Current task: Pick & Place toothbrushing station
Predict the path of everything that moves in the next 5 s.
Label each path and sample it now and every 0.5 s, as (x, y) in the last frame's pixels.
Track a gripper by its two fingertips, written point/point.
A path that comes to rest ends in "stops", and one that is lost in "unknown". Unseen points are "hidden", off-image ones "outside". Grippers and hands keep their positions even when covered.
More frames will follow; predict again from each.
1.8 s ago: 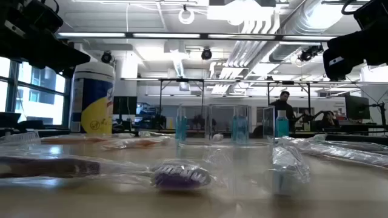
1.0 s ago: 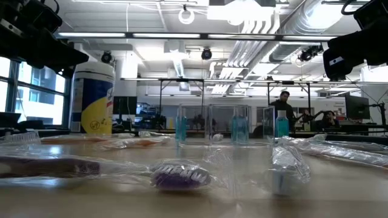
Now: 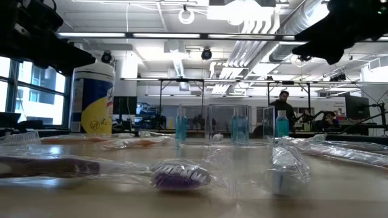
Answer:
small blue mouthwash bottle: (282, 125) (282, 125) (282, 125) (282, 125) (282, 125) (282, 125) (287, 123) (278, 97) (251, 66) (229, 68) (222, 91)
robot's right gripper: (293, 40)/(291, 51) (274, 65)/(284, 70) (269, 93)/(282, 95) (274, 112)/(288, 112) (275, 118)/(286, 118) (278, 117)/(283, 117) (283, 117)/(288, 116) (278, 90)/(282, 90) (250, 46)/(253, 48) (228, 47)/(229, 51) (220, 74)/(221, 76)

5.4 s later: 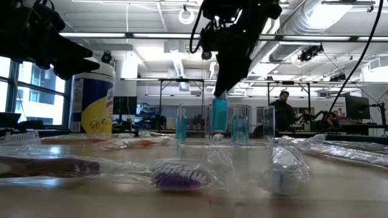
small blue mouthwash bottle: (219, 111) (219, 111) (218, 119) stops
robot's right gripper: (217, 95)/(218, 96) (215, 96)/(216, 98) (215, 103)/(216, 104) (214, 105)/(215, 107) (216, 107)/(218, 109) (221, 101)/(223, 105) (256, 68)/(256, 76) (307, 75)/(310, 75) (299, 111)/(304, 110) (295, 130)/(301, 129) (302, 149)/(306, 146)

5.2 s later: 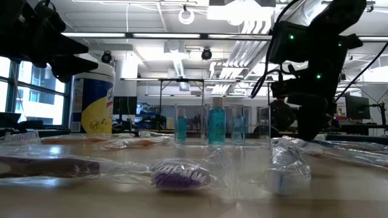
wrapped blue toothbrush: (346, 145) (341, 144) (343, 101) (292, 31) (234, 11) (215, 12) (212, 13) (211, 13) (210, 13) (210, 13) (200, 23)
robot's left gripper: (98, 67)/(89, 53) (99, 66)/(91, 55) (99, 62)/(90, 49) (102, 27)/(90, 12) (113, 2)/outside outside outside outside outside outside outside
robot's right gripper: (302, 154)/(305, 152) (302, 150)/(303, 150) (307, 105)/(307, 104) (263, 17)/(263, 18) outside outside outside outside outside outside outside

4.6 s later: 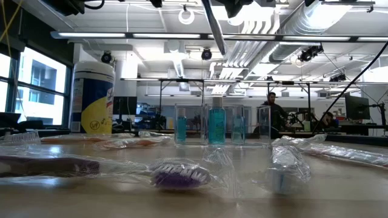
wrapped blue toothbrush: (210, 13) (197, 25) (184, 37) (184, 63) (189, 78) (188, 90) (186, 94) (196, 104) (199, 107) stops
robot's left gripper: outside outside (185, 2)/(185, 2) (188, 37)/(188, 37) (195, 56)/(195, 55) (193, 64)/(194, 62) (192, 67)/(193, 65) (190, 73)/(192, 67) (187, 64)/(189, 55) (161, 66)/(161, 56) (155, 73)/(154, 63)
robot's right gripper: outside outside (217, 7)/(222, 14) (216, 12)/(222, 20) (216, 12)/(221, 20) (216, 12)/(221, 20) (216, 12)/(221, 20) (216, 12)/(221, 20) (221, 11)/(227, 17) (280, 35)/(280, 39) (297, 47)/(298, 63)

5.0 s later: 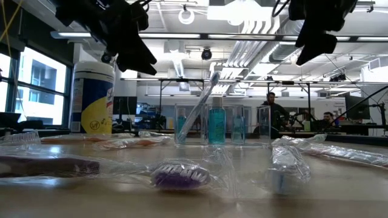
wrapped blue toothbrush: (355, 156) (355, 156) (355, 156) (355, 156) (355, 156) (355, 156) (355, 156) hidden (373, 74) (321, 25) (264, 10)
robot's left gripper: (155, 73)/(154, 63) (153, 74)/(152, 63) (155, 72)/(155, 60) (157, 69)/(157, 57) (157, 68)/(156, 55) (158, 68)/(156, 55) (157, 68)/(156, 54) (158, 66)/(155, 52) (162, 15)/outside outside outside
robot's right gripper: (297, 47)/(298, 63) (314, 36)/(303, 60) outside/(368, 110) outside outside outside outside outside (370, 75)/(370, 75) outside outside

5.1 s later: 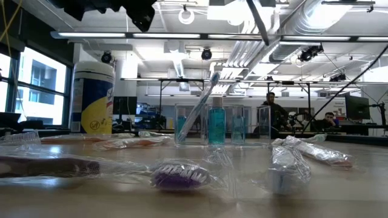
wrapped blue toothbrush: (252, 7) (239, 10) (227, 23) (231, 38) (244, 59) (246, 75) (243, 83) (240, 91) (238, 98) (237, 103) (237, 103)
robot's left gripper: outside (153, 8)/outside (153, 19)/(140, 0) (150, 25)/(137, 6) (152, 27)/(141, 8) stops
robot's right gripper: outside outside outside (239, 21)/(239, 21) (245, 44)/(245, 45) (245, 56)/(245, 56) (237, 71)/(237, 72) (237, 81)/(237, 82) (237, 84)/(237, 84) (237, 82)/(237, 88) (245, 75)/(245, 81)

